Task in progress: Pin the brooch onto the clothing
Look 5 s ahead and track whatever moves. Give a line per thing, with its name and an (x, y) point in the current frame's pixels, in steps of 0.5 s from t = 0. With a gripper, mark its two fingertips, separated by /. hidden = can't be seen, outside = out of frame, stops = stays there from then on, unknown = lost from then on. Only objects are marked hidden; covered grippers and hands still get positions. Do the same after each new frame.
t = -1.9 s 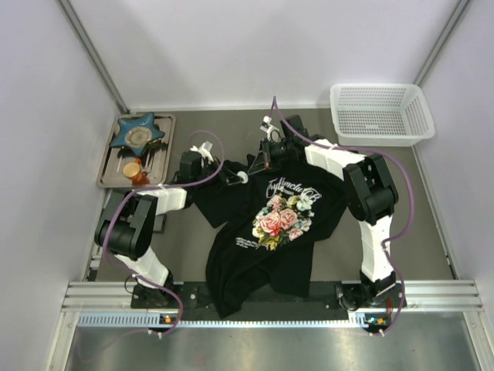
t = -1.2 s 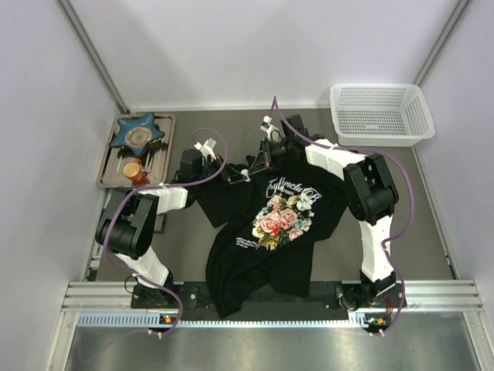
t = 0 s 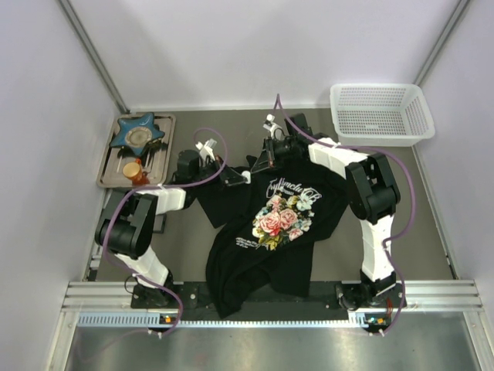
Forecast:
round white brooch: (246, 177) (248, 177) (250, 175) (252, 174) (252, 173) (253, 173) (254, 174) stops
left gripper: (246, 180)/(244, 177) (248, 179)/(246, 177) (249, 178)/(248, 175) (251, 178)/(250, 175) (252, 177)/(251, 174) stops
right gripper: (251, 172)/(251, 170) (261, 169)/(262, 164) (268, 173)/(268, 163) (262, 178)/(260, 166) (260, 178)/(258, 167) (258, 177)/(257, 169) (257, 178)/(257, 170) (255, 180)/(255, 171) (254, 183)/(254, 172) (261, 184)/(260, 173) (266, 184)/(265, 174)

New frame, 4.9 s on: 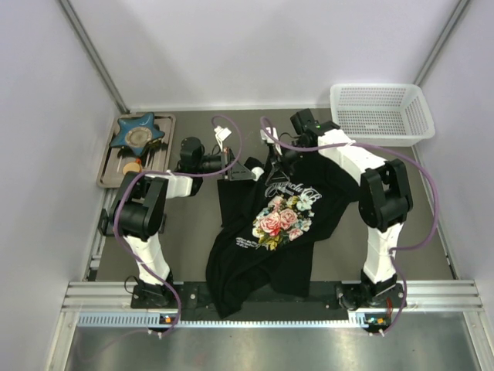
right gripper: (266, 185)/(265, 174) (265, 183)/(264, 172) (263, 181)/(263, 170) (261, 179)/(261, 168) (259, 176)/(259, 166) (257, 172)/(259, 165) (256, 171)/(257, 166) (256, 171)/(257, 165) (261, 173)/(262, 160) (265, 174)/(263, 158) (266, 172)/(264, 157)

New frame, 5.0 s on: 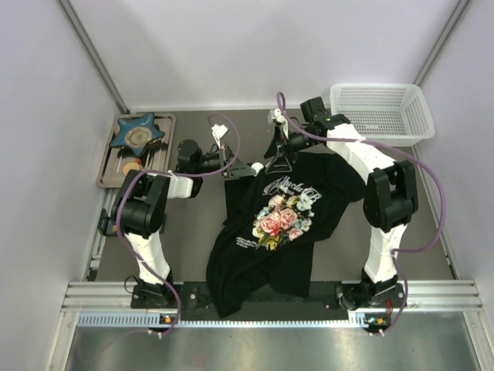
round white brooch: (257, 168) (258, 169) (258, 169) (258, 170) (257, 171) (256, 169) (255, 169) (254, 169) (254, 168) (250, 168) (235, 158)
left gripper: (255, 172)/(254, 169) (256, 173)/(255, 170) (257, 174)/(256, 171) (258, 176)/(256, 173) (257, 176)/(255, 173) (257, 175)/(255, 172) (256, 174)/(254, 171) (255, 174)/(253, 171) (254, 174)/(253, 171) (249, 173)/(248, 169) (234, 162)/(232, 159)
right gripper: (266, 172)/(264, 157) (262, 175)/(261, 161) (261, 175)/(261, 164) (261, 174)/(262, 166) (259, 174)/(261, 168) (258, 173)/(259, 168) (256, 172)/(258, 168) (256, 171)/(257, 168) (257, 171)/(258, 168) (263, 169)/(265, 165) (276, 169)/(276, 160)

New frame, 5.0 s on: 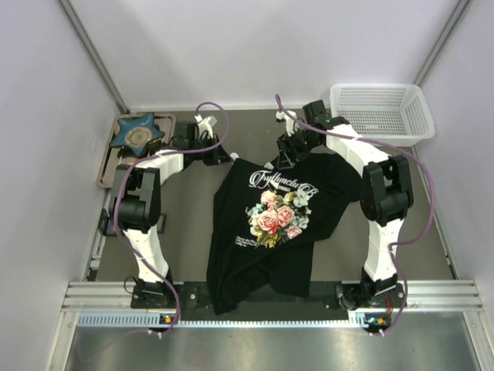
round white brooch: (116, 228) hidden hidden hidden hidden hidden hidden hidden hidden hidden (221, 158)
left gripper: (232, 161)/(231, 158) (197, 168)/(198, 163) (140, 212)/(136, 208) (128, 225)/(123, 221) (125, 227)/(120, 222) (121, 230)/(116, 225) (119, 230)/(116, 226) (119, 225)/(116, 222) (120, 219)/(117, 216) (140, 201)/(138, 197) (213, 162)/(213, 159)
right gripper: (277, 169)/(277, 160) (277, 171)/(274, 161) (271, 172)/(269, 164) (271, 173)/(268, 165) (272, 174)/(269, 166) (273, 175)/(270, 166) (273, 175)/(270, 166) (273, 175)/(270, 166) (272, 174)/(269, 166) (268, 170)/(267, 161) (257, 159)/(260, 145)

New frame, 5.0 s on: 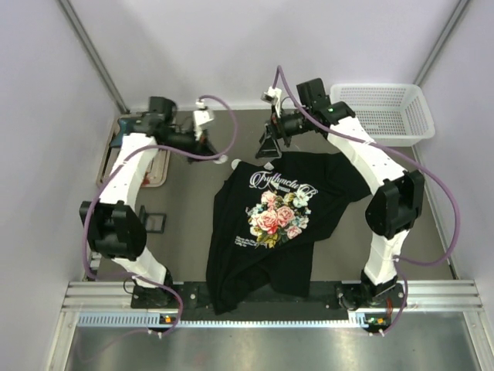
round white brooch: (221, 158) (253, 161) (256, 164) (258, 168) (257, 166) (258, 149) (256, 142) (253, 142) (251, 143) (251, 145) (253, 147)
left gripper: (218, 159)/(218, 156) (251, 160)/(252, 157) (253, 163)/(254, 160) (255, 167)/(256, 164) (254, 166)/(255, 163) (240, 154)/(241, 149) (239, 146)/(240, 141) (245, 143)/(245, 139) (248, 144)/(248, 142) stops
right gripper: (256, 158)/(259, 144) (256, 171)/(256, 160) (264, 161)/(266, 150) (262, 163)/(262, 154) (260, 165)/(260, 162) (262, 148)/(262, 146) (260, 142)/(260, 140) (257, 142)/(257, 139) (254, 144)/(254, 141) (252, 147)/(253, 143) (252, 148)/(253, 145)

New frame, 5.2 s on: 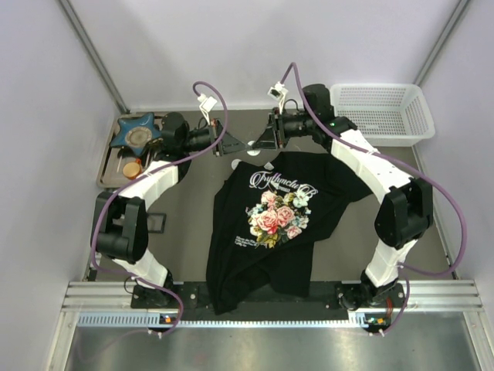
round white brooch: (253, 148) (254, 150) (255, 155) (260, 162) (263, 144) (266, 120) (264, 109) (259, 107) (259, 110) (257, 127) (257, 155)
left gripper: (249, 148)/(249, 146) (250, 151)/(250, 148) (252, 155)/(252, 153) (257, 162)/(257, 159) (246, 147)/(246, 143) (237, 128)/(237, 123) (252, 124)/(252, 119) (259, 119)/(258, 114) (260, 118)/(258, 113) (256, 133)/(255, 129) (253, 158)/(253, 155)
right gripper: (252, 148)/(252, 145) (253, 151)/(254, 148) (261, 149)/(261, 141) (261, 161)/(261, 156) (264, 143)/(265, 140) (268, 119)/(268, 117) (266, 108)/(266, 106) (261, 107)/(261, 105) (262, 110)/(261, 106) (267, 125)/(265, 117) (270, 146)/(271, 138)

